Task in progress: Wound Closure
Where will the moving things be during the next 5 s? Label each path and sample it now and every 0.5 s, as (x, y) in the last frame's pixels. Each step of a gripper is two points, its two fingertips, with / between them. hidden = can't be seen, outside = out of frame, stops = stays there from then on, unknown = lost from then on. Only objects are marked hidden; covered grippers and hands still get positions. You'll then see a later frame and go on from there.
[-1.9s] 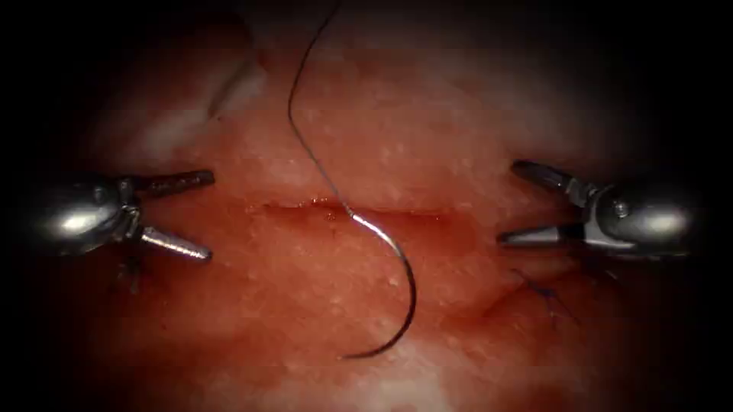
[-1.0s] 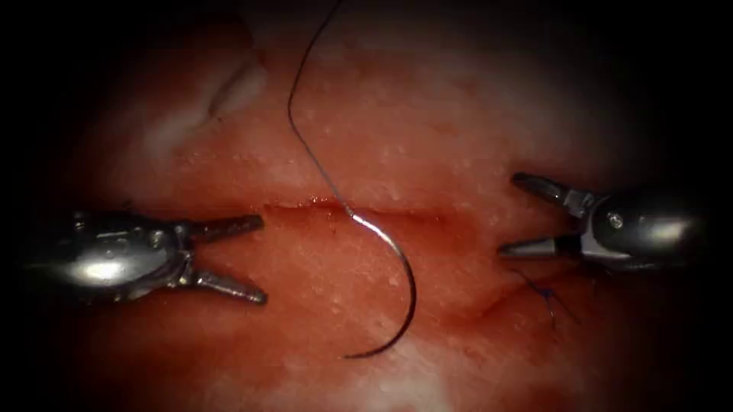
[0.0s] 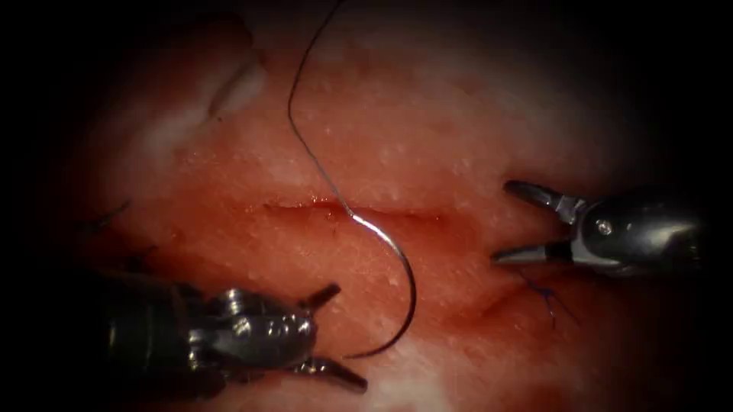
curved suture needle: (394, 286) (389, 275) (385, 270) (368, 249) (360, 240) (372, 234) (385, 226) (392, 217) (399, 208) (390, 186) (372, 186)
suture thread: (300, 109) (284, 103) (293, 96) (274, 86) (265, 82) (260, 79) (276, 72) (308, 63) (340, 54) (362, 44) (348, 44)
left gripper: (338, 287)/(365, 387) (365, 336)/(370, 349) (356, 336)/(359, 351) (337, 316)/(340, 332) (328, 308)/(331, 325) (311, 274)/(323, 344) (314, 237)/(334, 333) (338, 212)/(361, 293) (362, 187)/(388, 253) (380, 187)/(400, 238) (385, 187)/(395, 224)
right gripper: (505, 185)/(491, 259) (500, 189)/(487, 261) (475, 180)/(456, 248) (427, 163)/(397, 227) (378, 163)/(342, 222) (355, 159)/(335, 191) (351, 145)/(343, 163) (347, 130)/(342, 152) (343, 116)/(341, 141) (338, 84)/(336, 109) (323, 83)/(320, 109)

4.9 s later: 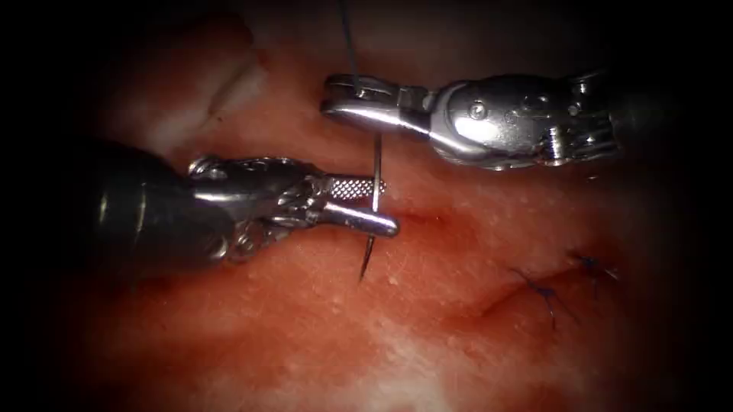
curved suture needle: (374, 185) (362, 190) (342, 190) (328, 188) (328, 182) (345, 174) (354, 162) (360, 149) (332, 149) (315, 155) (312, 176)
suture thread: (348, 44) (348, 48) (367, 52) (383, 54) (374, 52) (403, 54) (405, 97) (397, 149) (367, 145) (355, 124) (360, 124)
left gripper: (386, 187)/(397, 229) (383, 191)/(387, 205) (365, 185)/(368, 198) (352, 177)/(354, 189) (353, 172)/(354, 184) (329, 128)/(347, 180) (323, 170)/(344, 240) (324, 236)/(342, 316) (323, 243)/(340, 318) (321, 247)/(337, 319) (321, 247)/(334, 316)
right gripper: (325, 82)/(322, 108) (316, 87)/(313, 113) (326, 72)/(308, 129) (339, 58)/(307, 138) (332, 93)/(318, 129) (350, 101)/(342, 122) (348, 97)/(344, 118) (340, 93)/(339, 114) (314, 96)/(313, 115) (297, 102)/(296, 119) (293, 126)/(294, 143)

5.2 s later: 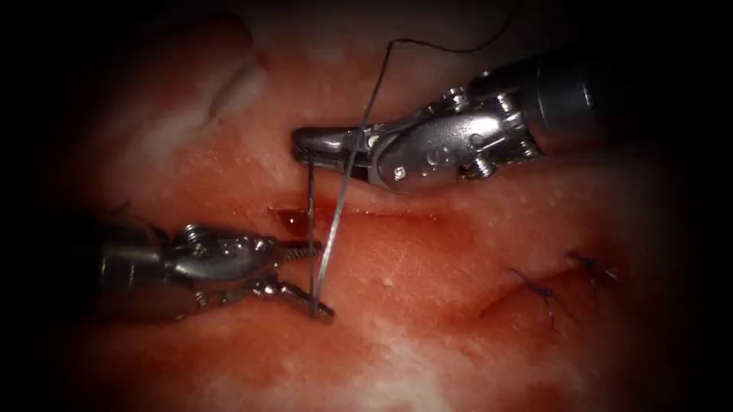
curved suture needle: (310, 185) (318, 200) (330, 156) (317, 139) (307, 136) (305, 143) (298, 147) (297, 156) (300, 191) (303, 187) (302, 198)
suture thread: (361, 128) (379, 135) (413, 103) (393, 61) (372, 37) (330, 34) (299, 32) (295, 33) (286, 45) (280, 41) (295, 49)
left gripper: (322, 247)/(333, 315) (322, 248)/(331, 310) (324, 248)/(333, 306) (321, 246)/(329, 302) (320, 248)/(328, 300) (316, 251)/(323, 302) (312, 251)/(317, 301) (307, 252)/(312, 301) (303, 253)/(307, 301) stops
right gripper: (292, 136)/(293, 154) (300, 157)/(299, 175) (317, 121)/(317, 141) (306, 102)/(304, 121) (300, 82)/(298, 100) (292, 98)/(290, 113) (281, 93)/(278, 108) (279, 100)/(276, 115) (280, 134)/(275, 155) (280, 99)/(272, 139) (279, 127)/(276, 144)

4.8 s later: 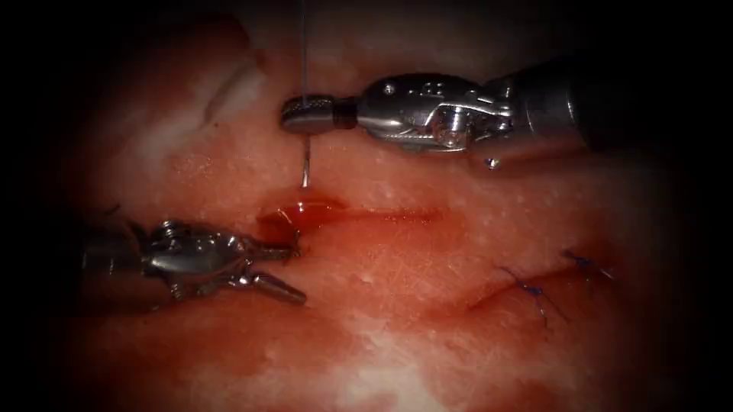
curved suture needle: (305, 181) (298, 224) (305, 229) (308, 225) (302, 239) (321, 303) (306, 296) (290, 135) (346, 146) (357, 166) (364, 177)
suture thread: (305, 40) (281, 63) (302, 63) (309, 63) (323, 63) (330, 94) (346, 96) (355, 105) (333, 104) (335, 112) (336, 117)
left gripper: (299, 252)/(305, 300) (301, 253)/(304, 300) (301, 251)/(293, 308) (321, 246)/(314, 310) (317, 262)/(315, 298) (333, 334)/(330, 354) (322, 327)/(320, 347) (314, 174)/(313, 200) (364, 203)/(363, 228) (375, 224)/(373, 247) (381, 238)/(379, 260)
right gripper: (283, 106)/(281, 122) (273, 159)/(269, 177) (346, 100)/(346, 148) (347, 111)/(345, 158) (348, 112)/(345, 159) (349, 114)/(347, 161) (371, 118)/(370, 165) (396, 100)/(393, 141) (387, 105)/(391, 136) (364, 127)/(367, 157) (338, 154)/(341, 177)

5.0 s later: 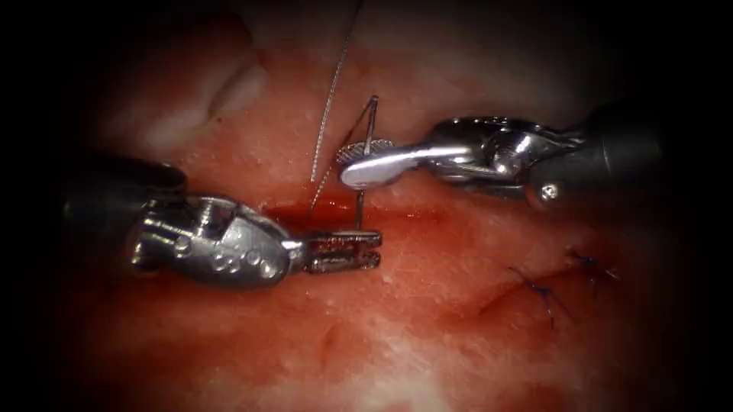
curved suture needle: (364, 177) (371, 188) (375, 190) (375, 188) (369, 189) (369, 191) (354, 172) (329, 159) (318, 177) (325, 183) (326, 185)
suture thread: (336, 117) (338, 120) (339, 121) (338, 121) (336, 120) (325, 121) (318, 120) (325, 108) (343, 94) (356, 92) (356, 92)
left gripper: (381, 238)/(379, 260) (354, 234)/(347, 304) (321, 230)/(316, 290) (292, 227)/(291, 239) (302, 220)/(300, 227) (313, 212)/(310, 220) (310, 219)/(305, 227) (301, 230)/(296, 237) (297, 242)/(292, 250) (282, 245)/(278, 254) (290, 251)/(286, 260)
right gripper: (338, 154)/(341, 177) (350, 154)/(351, 170) (358, 144)/(358, 159) (361, 130)/(360, 148) (356, 130)/(355, 147) (354, 127)/(353, 145) (342, 105)/(341, 121) (323, 87)/(322, 103) (314, 104)/(312, 121) (321, 118)/(319, 135) (320, 121)/(318, 140)

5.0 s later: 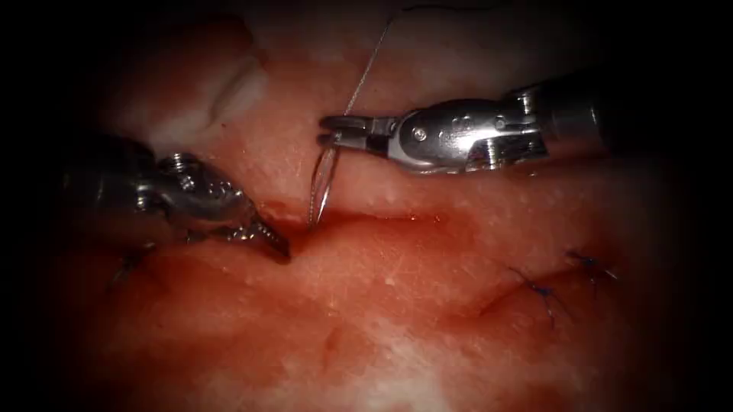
curved suture needle: (326, 185) (327, 190) (324, 194) (320, 195) (321, 189) (321, 186) (318, 192) (314, 199) (312, 207) (311, 216) (309, 224)
suture thread: (356, 92) (343, 106) (335, 114) (333, 114) (333, 112) (332, 111) (330, 115) (327, 120) stops
left gripper: (290, 251)/(286, 260) (305, 260)/(302, 272) (305, 273)/(301, 284) (309, 286)/(305, 297) (316, 292)/(312, 302) (316, 292)/(311, 301) (312, 292)/(308, 301) (309, 292)/(305, 301) (307, 290)/(303, 299) (305, 287)/(301, 297) (304, 284)/(299, 294)
right gripper: (320, 121)/(318, 140) (316, 129)/(315, 147) (311, 135)/(310, 151) (306, 135)/(305, 152) (306, 129)/(305, 146) (305, 126)/(304, 143) (301, 133)/(299, 150) (296, 140)/(294, 157) (295, 154)/(293, 170) (294, 168)/(292, 184) (293, 183)/(292, 199)

